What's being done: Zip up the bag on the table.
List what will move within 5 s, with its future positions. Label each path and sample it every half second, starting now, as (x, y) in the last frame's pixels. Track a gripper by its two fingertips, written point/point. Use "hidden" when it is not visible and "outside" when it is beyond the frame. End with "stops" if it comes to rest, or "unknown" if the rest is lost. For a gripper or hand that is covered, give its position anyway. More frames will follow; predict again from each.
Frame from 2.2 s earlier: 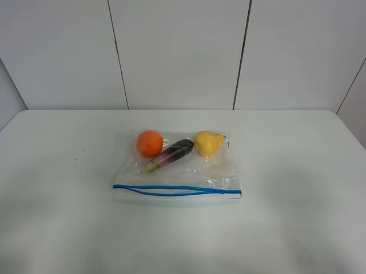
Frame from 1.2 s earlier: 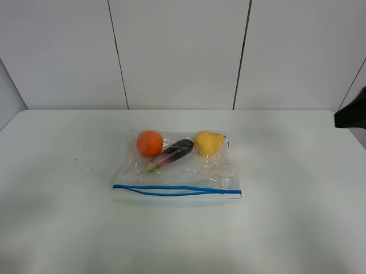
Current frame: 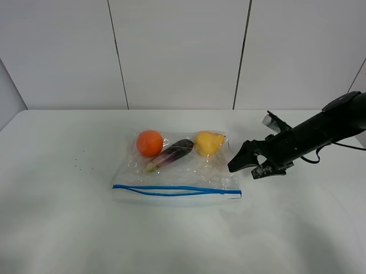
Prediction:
clear zip bag with blue zipper and produce: (177, 164) (177, 164) (177, 164) (177, 164) (177, 163) (176, 160) (173, 153) (171, 145) (172, 139) stops
right gripper: (229, 169)/(253, 176) (222, 177)/(242, 185) (220, 177)/(236, 186) (219, 179)/(232, 186) (222, 180)/(228, 184) (222, 178)/(225, 182) (218, 167)/(220, 171) (215, 152)/(217, 157) (216, 140)/(217, 144) (217, 137)/(218, 142) (217, 137)/(218, 141)

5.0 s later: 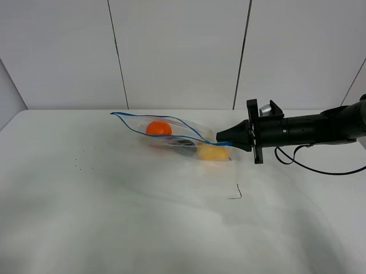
left gripper: outside outside outside outside (49, 0)/(55, 38) (138, 52)/(149, 99) (187, 85)/(191, 134) (205, 109)/(207, 150) (208, 121)/(210, 148) (209, 130)/(210, 144) (209, 133)/(210, 141)

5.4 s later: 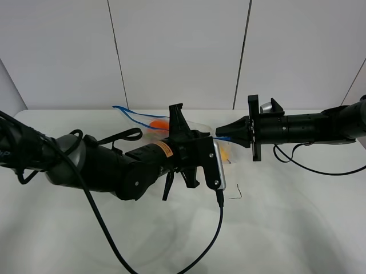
left gripper: (209, 135)/(210, 138) (191, 128)/(192, 132) (157, 116)/(158, 118) (130, 108)/(131, 111) (118, 106)/(118, 108) (116, 106)/(116, 108) (103, 103)/(110, 118) (79, 108)/(92, 121) (84, 112)/(99, 123) (70, 121)/(93, 125) (56, 130)/(87, 128)

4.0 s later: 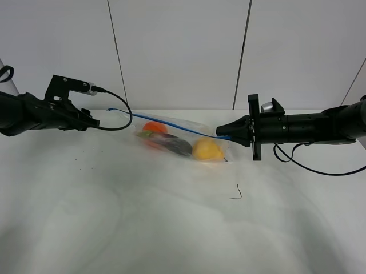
left gripper: (85, 111)/(100, 123) (71, 120)/(94, 125) (58, 129)/(88, 128) (39, 137)/(74, 134) (27, 141)/(63, 137) (3, 160)/(35, 157) outside outside outside outside outside

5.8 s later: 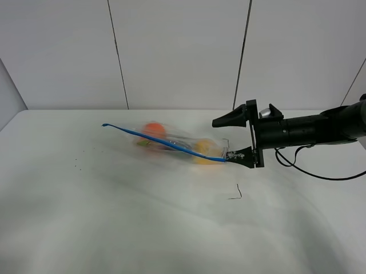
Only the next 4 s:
clear zip bag with blue zipper and produce: (170, 142) (166, 169) (166, 175) stops
right gripper: (213, 123)/(225, 157) (238, 126)/(265, 140) (264, 116)/(299, 119) (277, 115)/(314, 116) (302, 170)/(345, 165) (332, 214)/(365, 210) (360, 227)/(365, 234) stops

